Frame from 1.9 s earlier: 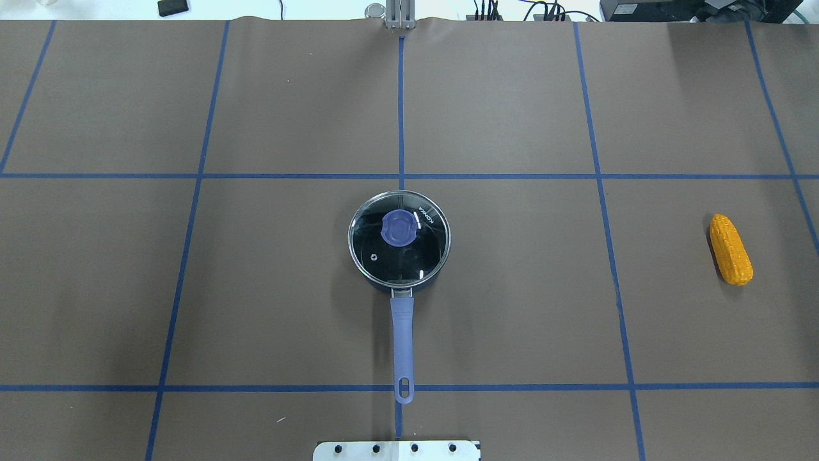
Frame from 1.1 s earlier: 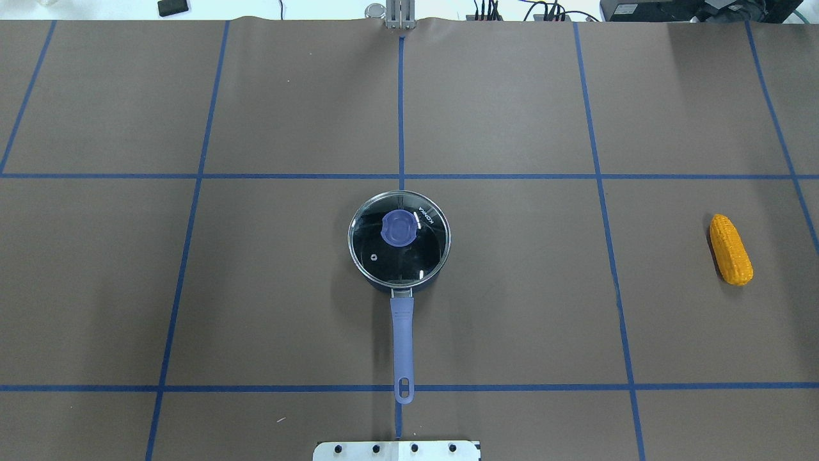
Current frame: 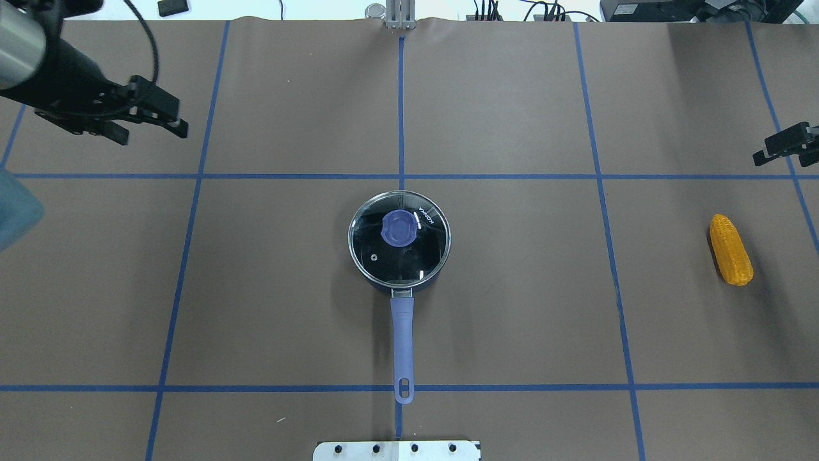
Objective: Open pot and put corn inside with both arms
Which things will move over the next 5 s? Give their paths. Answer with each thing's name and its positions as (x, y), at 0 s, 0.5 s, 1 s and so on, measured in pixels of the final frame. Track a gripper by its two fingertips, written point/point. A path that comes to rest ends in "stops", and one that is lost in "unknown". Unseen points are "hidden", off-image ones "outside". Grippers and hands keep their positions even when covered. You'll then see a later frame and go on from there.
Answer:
glass lid with blue knob: (399, 238) (399, 238) (399, 238) (399, 238) (399, 238) (399, 238) (399, 238) (399, 238) (399, 238) (392, 233) (330, 210)
yellow corn cob: (731, 250) (731, 250) (731, 250) (731, 250) (730, 250) (729, 250) (725, 246) (721, 237) (717, 223) (702, 205) (641, 191)
robot's left gripper: (130, 138)/(185, 132) (228, 172)/(289, 163) (301, 198)/(361, 188) (342, 212)/(401, 203) (359, 212)/(416, 203) (367, 205)/(421, 197) (365, 207)/(417, 199) (369, 219)/(422, 212) (381, 230)/(418, 226) (381, 224)/(417, 221) (314, 200)/(351, 201)
robot's right gripper: (756, 161)/(799, 161) (734, 196)/(777, 195) (725, 226)/(768, 222) (719, 242)/(761, 236) (713, 251)/(753, 245) (712, 254)/(746, 249) (715, 251)/(731, 249) (711, 241)/(727, 239) (710, 227)/(726, 226) (694, 209)/(710, 208) (629, 189)/(647, 190)

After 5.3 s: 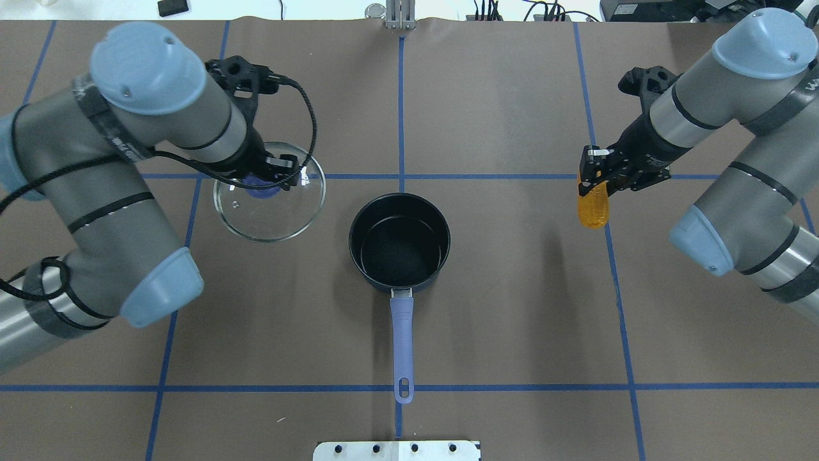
glass lid with blue knob: (269, 192) (185, 187) (136, 196) (106, 220) (93, 232) stops
yellow corn cob: (592, 193) (543, 206) (491, 223) (450, 242) (431, 239) (423, 237) (422, 240) (420, 242) (411, 250) (402, 254) (401, 254)
robot's left gripper: (254, 180)/(291, 185) (165, 172)/(198, 181) (116, 182)/(145, 192) (86, 208)/(112, 219) (73, 220)/(98, 231) (73, 222)/(98, 232) (74, 221)/(100, 231) (68, 212)/(105, 228) (56, 205)/(93, 219) (49, 199)/(85, 212) (14, 183)/(50, 195)
robot's right gripper: (583, 192)/(602, 195) (531, 201)/(551, 206) (479, 217)/(500, 222) (439, 234)/(460, 239) (421, 232)/(441, 237) (414, 228)/(435, 233) (414, 229)/(435, 234) (412, 233)/(432, 237) (403, 241)/(422, 245) (398, 225)/(447, 233) (515, 146)/(566, 144)

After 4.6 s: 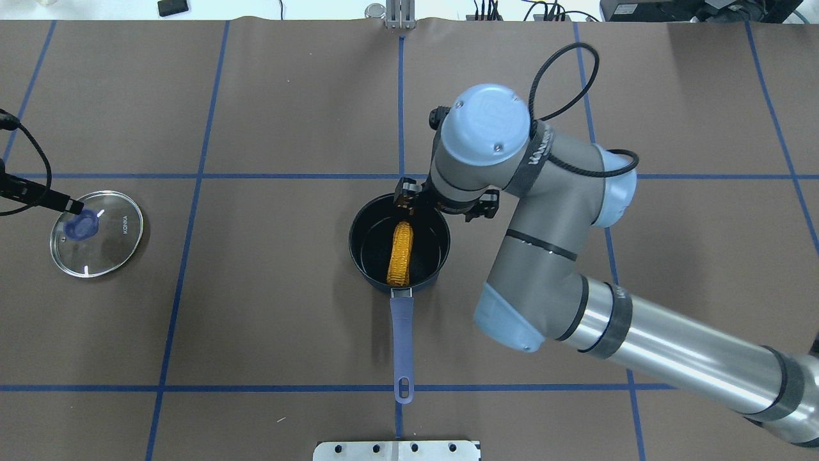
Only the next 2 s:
robot's left gripper: (43, 196)/(80, 208) (3, 178)/(38, 191) outside outside outside
robot's right gripper: (414, 209)/(466, 216) (554, 132)/(604, 127) (713, 119)/(761, 110) outside outside

